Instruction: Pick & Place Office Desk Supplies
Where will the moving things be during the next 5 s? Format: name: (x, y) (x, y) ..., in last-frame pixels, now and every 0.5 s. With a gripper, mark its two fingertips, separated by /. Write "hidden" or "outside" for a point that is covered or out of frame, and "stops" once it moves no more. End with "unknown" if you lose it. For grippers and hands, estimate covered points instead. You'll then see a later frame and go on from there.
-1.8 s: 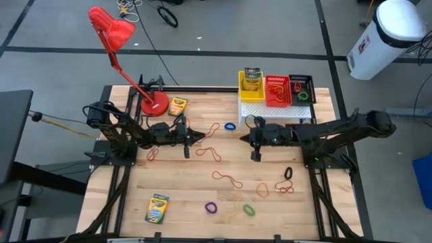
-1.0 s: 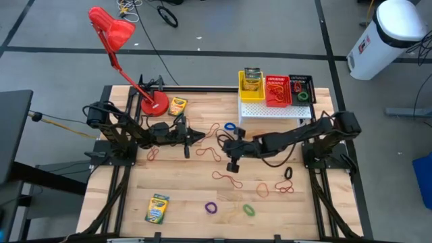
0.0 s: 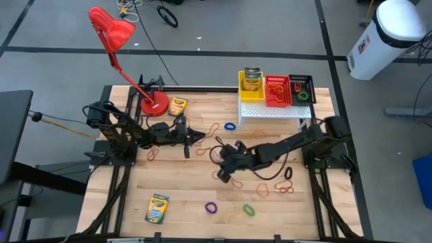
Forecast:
red rubber band: (227, 180) (227, 180) hidden hidden hidden hidden hidden (257, 138) (260, 135) (267, 115) (275, 99)
robot's right gripper: (217, 163)/(221, 157) (216, 173)/(221, 164) (229, 181)/(234, 174) (230, 177)/(232, 174) (233, 168)/(233, 168) (247, 159)/(247, 158) (255, 151)/(255, 150) (262, 138)/(262, 138) (265, 131)/(265, 131) (268, 114)/(268, 114) (283, 84)/(283, 83)

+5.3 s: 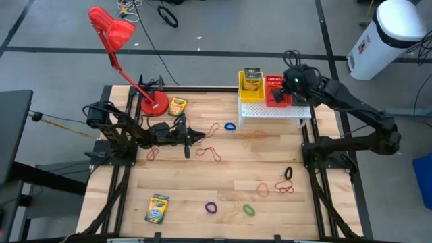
robot's right gripper: (282, 81)/(283, 81) (280, 84)/(281, 83) (276, 81)/(282, 77) (266, 88)/(266, 87) (255, 111)/(255, 110) (244, 130)/(244, 130) (229, 144)/(229, 144) (219, 153)/(219, 153) (224, 163)/(224, 163) (255, 167)/(255, 167) (278, 182)/(283, 179)

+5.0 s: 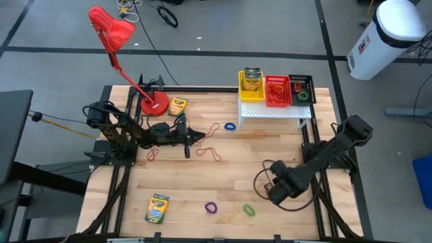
robot's right gripper: (278, 182)/(283, 179) (283, 174)/(292, 174) (282, 171)/(286, 171) (264, 164)/(265, 164) (274, 109)/(275, 109) (294, 94)/(295, 94) (300, 95)/(305, 93) (293, 92)/(295, 91) (248, 127)/(248, 126) (247, 144)/(247, 144) (247, 147)/(247, 147)

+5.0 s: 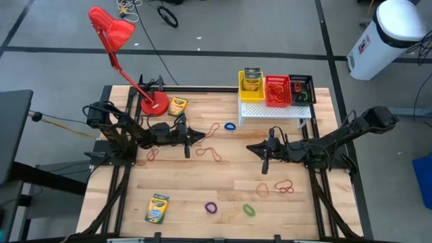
red rubber band: (209, 153) (209, 153) (209, 153) (209, 153) (209, 153) (208, 153) (208, 153) (206, 154) (207, 154) (208, 153) (219, 144)
robot's left gripper: (205, 134)/(205, 136) (205, 134)/(205, 136) (206, 134)/(207, 135) (214, 156)/(214, 157) (209, 148)/(210, 154) (207, 147)/(208, 152) (206, 147)/(206, 147) (206, 148)/(206, 148) (207, 148)/(207, 148) (208, 149)/(208, 150) (205, 145)/(205, 151)
robot's right gripper: (247, 147)/(247, 147) (247, 152)/(247, 152) (246, 166)/(246, 165) (243, 161)/(243, 161) (243, 161)/(243, 161) (243, 160)/(243, 160) (243, 161)/(243, 160) (234, 160)/(235, 156) (215, 157)/(218, 149) (204, 156)/(206, 151) (210, 152)/(210, 152)

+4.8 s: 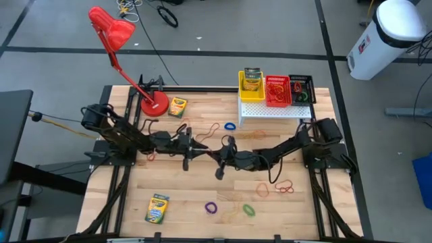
red rubber band: (209, 153) (241, 126) (260, 110) hidden hidden hidden (275, 92) stops
robot's left gripper: (208, 148)/(208, 151) (194, 142)/(194, 149) (194, 143)/(194, 150) (194, 143)/(194, 150) (194, 143)/(194, 150) (194, 143)/(194, 150) (194, 150)/(194, 152) (189, 148)/(189, 150) (167, 141)/(169, 148) (169, 139)/(171, 145) (183, 146)/(183, 146)
robot's right gripper: (207, 153)/(207, 153) (226, 142)/(226, 142) (271, 90)/(271, 90) (276, 86)/(278, 85) (272, 87)/(280, 83) (254, 116)/(255, 116) (250, 136)/(250, 136) (251, 144)/(251, 144) stops

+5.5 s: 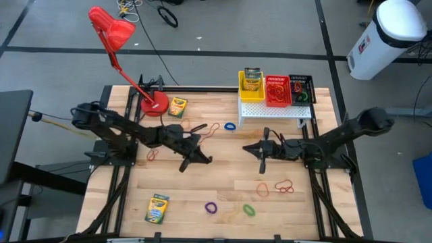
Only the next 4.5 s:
black hair tie: (209, 160) (217, 162) (221, 159) (222, 154) (248, 124) hidden hidden hidden hidden (299, 92)
robot's left gripper: (209, 162)/(208, 162) (218, 164)/(218, 164) (218, 163)/(218, 164) (208, 161)/(205, 167) (195, 141)/(195, 144) (195, 141)/(195, 144) (195, 141)/(195, 144) (195, 141)/(195, 144) (195, 141)/(195, 144) (196, 148)/(196, 151)
robot's right gripper: (243, 148)/(243, 147) (225, 164)/(225, 156) (217, 164)/(217, 161) (219, 156)/(219, 155) (242, 127)/(243, 126) (289, 84)/(290, 84) (300, 83)/(301, 83) (298, 85)/(303, 83) (299, 87)/(304, 86) (263, 117)/(263, 117)

